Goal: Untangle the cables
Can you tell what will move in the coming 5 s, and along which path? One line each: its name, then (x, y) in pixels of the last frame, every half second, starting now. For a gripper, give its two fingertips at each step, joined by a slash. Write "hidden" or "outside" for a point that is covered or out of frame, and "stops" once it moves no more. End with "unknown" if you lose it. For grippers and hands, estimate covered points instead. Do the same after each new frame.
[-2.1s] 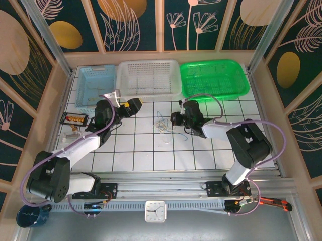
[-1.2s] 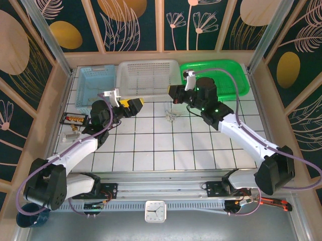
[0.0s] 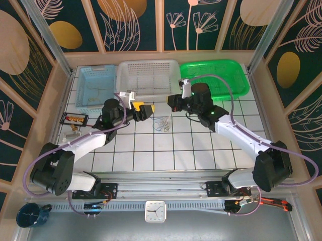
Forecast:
blue cable: (160, 125) (159, 123) (159, 123) (158, 125) (158, 125) (158, 125) (158, 125) (158, 126) (161, 133) stops
white cable: (166, 124) (165, 126) (164, 127) (164, 128) (164, 128) (164, 128) (164, 128) (164, 129) (164, 131) stops
yellow cable: (166, 128) (166, 128) (166, 129) (166, 130) (166, 130) (166, 130) (166, 131) (166, 132) (165, 134) stops
robot's left gripper: (144, 104)/(153, 106) (137, 109)/(149, 108) (139, 103)/(150, 101) (142, 110)/(152, 109) (145, 111)/(155, 111) (148, 111)/(154, 112) (152, 109)/(152, 109) (152, 98)/(157, 98) (146, 111)/(155, 112) (145, 115)/(154, 116) (149, 116)/(150, 116)
robot's right gripper: (167, 99)/(167, 99) (175, 106)/(175, 106) (181, 112)/(188, 112) (164, 120)/(171, 119) (161, 120)/(167, 120) (162, 122)/(167, 122) (162, 123)/(167, 123) (163, 125)/(167, 124) (168, 131)/(168, 131) stops

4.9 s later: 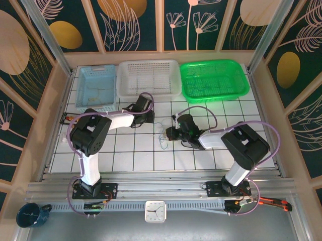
blue cable: (162, 135) (162, 134) (159, 124) (157, 114) (155, 104) (156, 105) (156, 110) (160, 109) (162, 111) (163, 109) (167, 102)
white cable: (163, 132) (163, 132) (161, 127) (159, 122) (157, 117) (159, 114) (159, 117) (164, 121) (166, 122) (167, 118) (171, 114)
yellow cable: (165, 135) (165, 135) (162, 129) (160, 124) (157, 119) (159, 116) (159, 119) (163, 123) (167, 124) (168, 120) (172, 117)
robot's left gripper: (148, 116)/(151, 116) (151, 110)/(151, 110) (156, 88)/(156, 88) (157, 79)/(157, 79) (157, 70)/(157, 70) (158, 70)/(158, 70) (161, 71)/(161, 71) (163, 73)/(163, 73) (164, 73)/(164, 73) (165, 74)/(165, 74) (151, 82)/(161, 83)
robot's right gripper: (167, 132)/(167, 132) (167, 132)/(167, 132) (167, 132)/(167, 132) (165, 130)/(167, 130) (167, 119)/(174, 119) (167, 92)/(176, 90) (162, 83)/(171, 80) (161, 83)/(169, 80) (165, 85)/(172, 81) (163, 84)/(165, 83) (170, 80)/(170, 80)

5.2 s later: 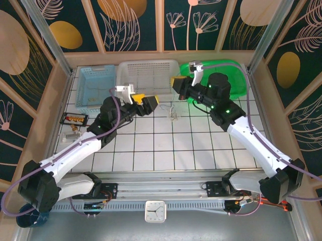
blue cable: (170, 99) (172, 99) (170, 95) (168, 91) (170, 85) (177, 79) (184, 77) (190, 79) (192, 79) (193, 78) (200, 62)
white cable: (173, 113) (170, 125) (168, 123) (166, 121) (163, 124) (162, 131) (163, 133) (167, 135) (169, 136) stops
yellow cable: (173, 115) (171, 128) (168, 126) (166, 125) (164, 127) (163, 133) (164, 135) (169, 136) (171, 137) stops
robot's left gripper: (144, 95)/(157, 96) (151, 106)/(164, 111) (160, 105)/(170, 111) (165, 104)/(170, 108) (164, 121)/(168, 123) (161, 128)/(164, 130) (159, 130)/(162, 132) (157, 127)/(164, 130) (161, 120)/(169, 124) (171, 125)/(175, 128) (169, 130)/(170, 131)
robot's right gripper: (172, 79)/(172, 79) (172, 81)/(172, 81) (165, 88)/(165, 88) (164, 86)/(164, 86) (168, 66)/(168, 66) (183, 56)/(183, 56) (204, 39)/(204, 39) (205, 40)/(205, 40) (203, 43)/(203, 43) (204, 43)/(204, 43) (233, 11)/(233, 11)

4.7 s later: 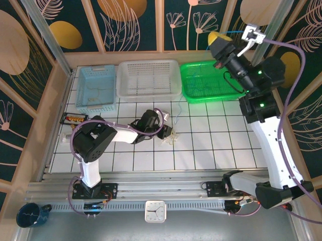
blue cable: (195, 74) (203, 54) (214, 51) (210, 56) (198, 54) (198, 52) (202, 63) (200, 85) stops
robot's left gripper: (169, 129)/(172, 130) (168, 131)/(169, 132) (168, 131)/(170, 132) (164, 118)/(176, 123) (150, 103)/(165, 104) (142, 96)/(157, 95) (140, 91)/(155, 90) (142, 93)/(157, 92) (142, 98)/(157, 96) (138, 108)/(153, 105) (129, 108)/(143, 102)
robot's right gripper: (211, 34)/(211, 34) outside outside (228, 21)/(228, 21) (206, 23)/(206, 23) (211, 9)/(211, 9) (218, 27)/(218, 27) (209, 62)/(216, 67) (210, 57)/(218, 63) (174, 92)/(183, 93) (171, 114)/(180, 113)

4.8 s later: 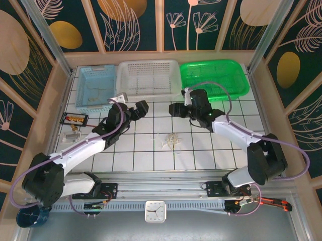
white cable: (170, 141) (169, 137) (169, 132) (170, 128) (171, 126) stops
yellow cable: (173, 141) (172, 136) (171, 131) (173, 128) stops
robot's left gripper: (130, 108)/(144, 103) (132, 111)/(146, 105) (140, 115)/(153, 110) (143, 117)/(156, 113) stops
robot's right gripper: (170, 108)/(178, 108) (171, 128)/(180, 127) (172, 135)/(173, 135) (174, 120)/(177, 121) (179, 126)/(184, 127) (174, 131)/(178, 131) (171, 132)/(174, 131) (172, 133)/(175, 133) (173, 132)/(173, 132) (171, 127)/(172, 126) (172, 131)/(174, 131)

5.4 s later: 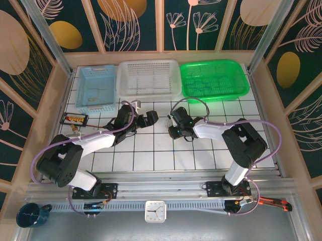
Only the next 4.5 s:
white cable: (171, 125) (171, 125) (169, 123) (167, 122) (167, 121) (167, 121) (167, 122) (166, 123) (163, 126) (163, 126)
yellow cable: (173, 127) (172, 127) (170, 123) (168, 119) (167, 117) (167, 118) (167, 119) (166, 121) (163, 125) (162, 127)
robot's left gripper: (143, 118)/(156, 115) (143, 119)/(156, 115) (143, 118)/(156, 114) (144, 118)/(156, 114) (146, 116)/(158, 113) (149, 118)/(160, 115) (146, 125)/(158, 121) (147, 120)/(159, 117) (154, 115)/(165, 112) (151, 119)/(163, 115)
robot's right gripper: (172, 132)/(175, 131) (172, 134)/(175, 132) (172, 132)/(172, 132) (168, 115)/(168, 115) (166, 113)/(166, 113) (164, 113)/(164, 113) (167, 109)/(167, 109) (167, 113)/(167, 113) (163, 114)/(163, 114) (163, 107)/(163, 107)

